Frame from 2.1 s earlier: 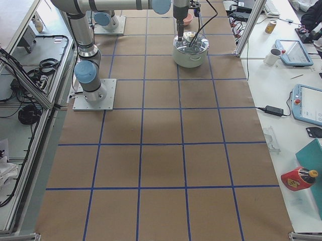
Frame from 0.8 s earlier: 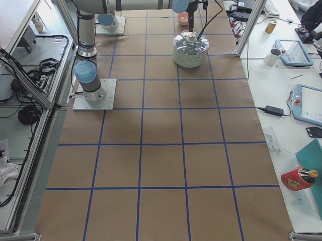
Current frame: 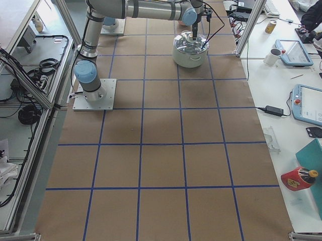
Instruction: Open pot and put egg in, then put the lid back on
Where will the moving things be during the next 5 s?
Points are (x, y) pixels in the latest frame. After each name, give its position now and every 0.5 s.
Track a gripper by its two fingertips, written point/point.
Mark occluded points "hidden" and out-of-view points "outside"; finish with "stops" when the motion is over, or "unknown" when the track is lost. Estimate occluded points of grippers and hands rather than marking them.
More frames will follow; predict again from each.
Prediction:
glass pot lid: (191, 42) (191, 42) (191, 42) (191, 42) (191, 41) (191, 40) (190, 41) (189, 47) (188, 53) stops
robot's left gripper: (185, 7)/(194, 11) (181, 13)/(189, 17) (178, 15)/(187, 20) (178, 17)/(187, 21) (180, 18)/(188, 22) (180, 20)/(187, 23) (180, 22)/(187, 25) (181, 22)/(186, 24) (181, 22)/(185, 24) (181, 15)/(186, 17) (185, 9)/(188, 12)
robot's right gripper: (195, 32)/(195, 41) (193, 33)/(193, 41) (192, 35)/(192, 43) (192, 37)/(192, 43) (192, 37)/(192, 42) (192, 32)/(193, 37) (190, 36)/(192, 41) (189, 45)/(191, 50) stops

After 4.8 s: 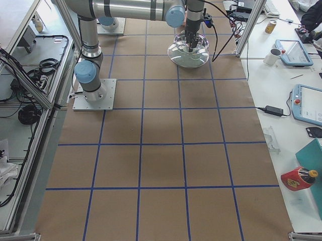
robot's left gripper: (182, 11)/(186, 13) (186, 11)/(189, 14) (188, 17)/(191, 19) (188, 19)/(189, 22) (193, 27)/(195, 30) (193, 37)/(195, 40) (192, 42)/(194, 45) (191, 46)/(193, 49) (190, 49)/(192, 52) stops

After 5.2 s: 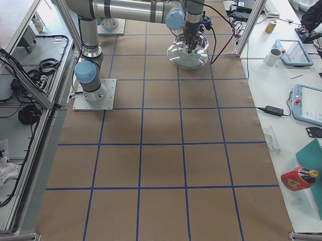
glass pot lid: (187, 55) (187, 55) (188, 54) (189, 50) (190, 45) (190, 41) (189, 37) (190, 39) (191, 41) stops
robot's left gripper: (189, 51)/(191, 54) (189, 50)/(192, 54) (191, 41)/(194, 45) (193, 25)/(194, 29) (186, 4)/(188, 9) outside outside outside outside stops
robot's right gripper: (187, 49)/(190, 54) (187, 49)/(190, 54) (188, 49)/(190, 54) (189, 47)/(191, 52) (190, 38)/(192, 43) (190, 29)/(191, 34) (189, 31)/(190, 36) (190, 35)/(191, 40) stops

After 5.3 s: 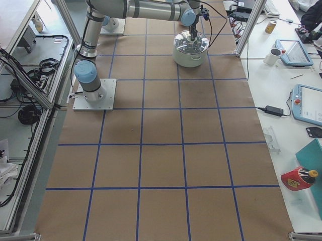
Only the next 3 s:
robot's right gripper: (191, 37)/(193, 42) (192, 37)/(193, 42) (192, 35)/(195, 41) (190, 29)/(193, 37) (186, 36)/(187, 46) (182, 37)/(181, 46) (182, 38)/(181, 47)

